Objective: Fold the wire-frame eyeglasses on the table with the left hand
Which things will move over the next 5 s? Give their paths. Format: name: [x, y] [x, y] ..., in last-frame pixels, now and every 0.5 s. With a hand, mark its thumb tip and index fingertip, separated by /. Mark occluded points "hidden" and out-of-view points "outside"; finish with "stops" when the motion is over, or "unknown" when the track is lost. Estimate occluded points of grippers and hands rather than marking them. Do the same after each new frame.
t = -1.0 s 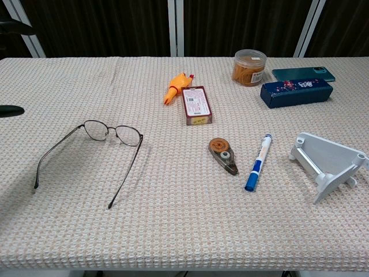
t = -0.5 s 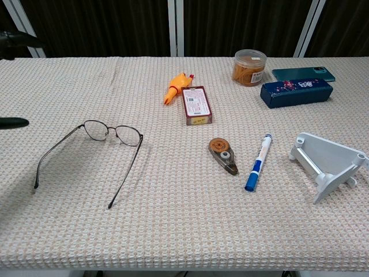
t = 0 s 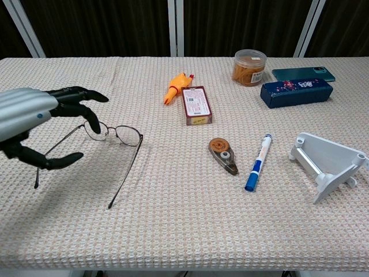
wire-frame eyeglasses: [97, 151] [97, 151] [94, 148] [106, 130] [107, 120] [108, 116] [108, 115] [109, 115] [116, 117] [121, 120] [121, 121]
left robot hand: [82, 155]/[108, 100] [93, 152]/[111, 137] [92, 144]/[110, 132] [101, 134]/[119, 121] [112, 124]/[134, 95] [56, 123]/[77, 85] [23, 117]/[47, 83] [33, 108]/[60, 80] [74, 117]/[102, 92] [89, 122]/[116, 98] [75, 88]/[104, 59]

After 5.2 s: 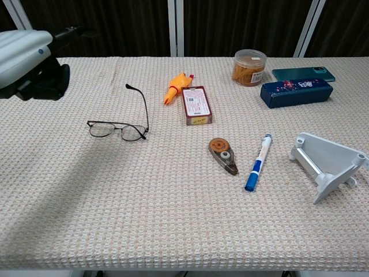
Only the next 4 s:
wire-frame eyeglasses: [121, 121] [121, 121] [121, 121] [120, 121] [115, 125] [112, 129] stops
left robot hand: [66, 66]/[97, 34] [113, 97]/[146, 66] [142, 129]/[174, 101] [121, 123]/[149, 97] [91, 133]/[118, 109] [85, 140]/[111, 117] [85, 139]/[111, 117] outside outside

